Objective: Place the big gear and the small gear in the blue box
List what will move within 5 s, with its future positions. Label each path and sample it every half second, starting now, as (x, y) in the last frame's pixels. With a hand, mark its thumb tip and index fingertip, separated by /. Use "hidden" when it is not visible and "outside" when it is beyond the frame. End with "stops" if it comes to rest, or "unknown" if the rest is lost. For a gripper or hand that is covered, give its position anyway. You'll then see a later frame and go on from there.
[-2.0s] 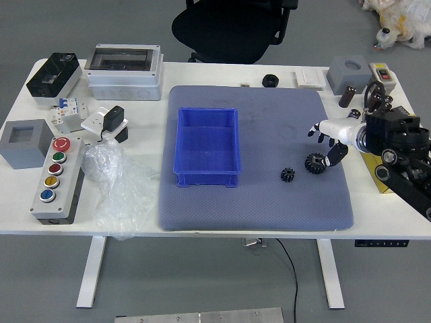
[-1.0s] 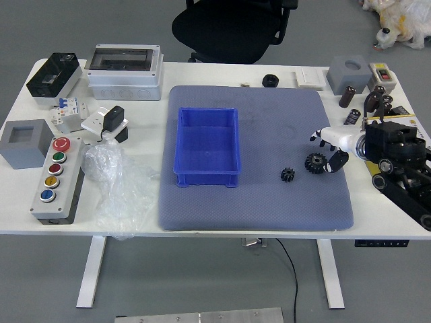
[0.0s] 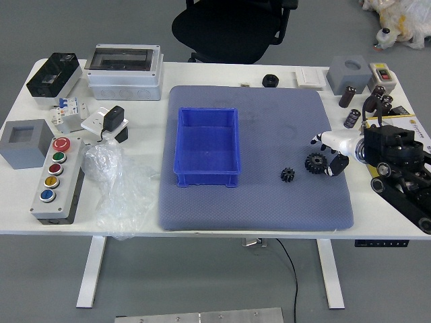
big black gear: (316, 163) (316, 163) (316, 163) (316, 163) (315, 163) (317, 157) (318, 143) (305, 129) (269, 128) (234, 127) (212, 132)
white and black robot hand: (327, 172)/(311, 143) (325, 174)/(311, 146) (324, 175)/(311, 150) (324, 175)/(311, 152) (322, 175)/(312, 153) (323, 168)/(313, 147) (325, 154)/(315, 134) (313, 141)/(302, 120) (277, 138)/(265, 118) (243, 136)/(230, 118) (221, 141)/(207, 122)

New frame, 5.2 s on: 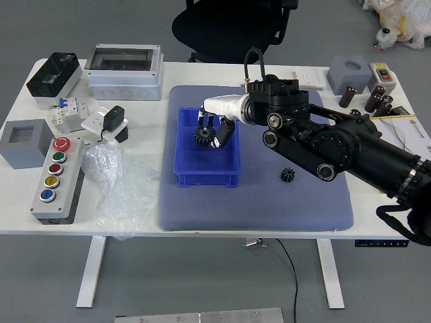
big black gear: (205, 135) (203, 153) (201, 167) stops
white and black robot hand: (213, 144)/(200, 126) (211, 147)/(199, 122) (219, 141)/(207, 108) (252, 141)/(241, 106) (289, 161)/(279, 130) (304, 171)/(293, 148) (298, 170)/(287, 150) (296, 166)/(285, 146) (296, 163)/(286, 141) (296, 161)/(287, 139) (295, 171)/(285, 150)

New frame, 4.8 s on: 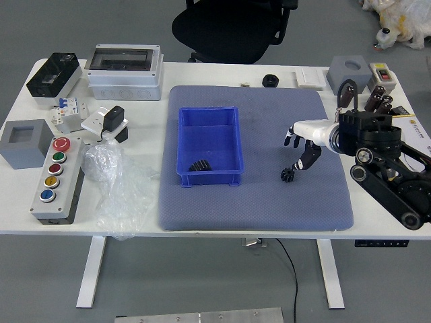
small black gear: (288, 175) (288, 175) (288, 175) (288, 175) (288, 175) (288, 175) (288, 175) (287, 174) (288, 165) (305, 131) (275, 116)
white and black robot hand: (295, 167)/(286, 145) (294, 178)/(284, 157) (292, 179)/(281, 160) (291, 179)/(281, 161) (290, 180)/(281, 163) (289, 183)/(280, 166) (288, 186)/(279, 170) (286, 180)/(280, 167) (288, 172)/(283, 159) (305, 139)/(299, 125) (275, 124)/(267, 110)

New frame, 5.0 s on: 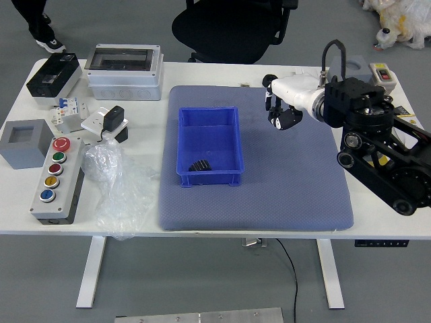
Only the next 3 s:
small black gear: (275, 116) (216, 130) (203, 136) (229, 159) stops
white and black robot hand: (275, 124)/(267, 110) (217, 139)/(207, 125) (203, 144)/(194, 132) (205, 147)/(199, 129) (234, 133)/(229, 105) (289, 103)/(291, 78) (351, 68)/(355, 54)
human hand on the left: outside outside outside (84, 18)/(82, 22) (111, 24)/(107, 26) (176, 49)/(172, 53) (214, 40)/(209, 39)
human hand on the right: outside outside outside outside outside (294, 28)/(298, 26) (323, 52)/(331, 52)

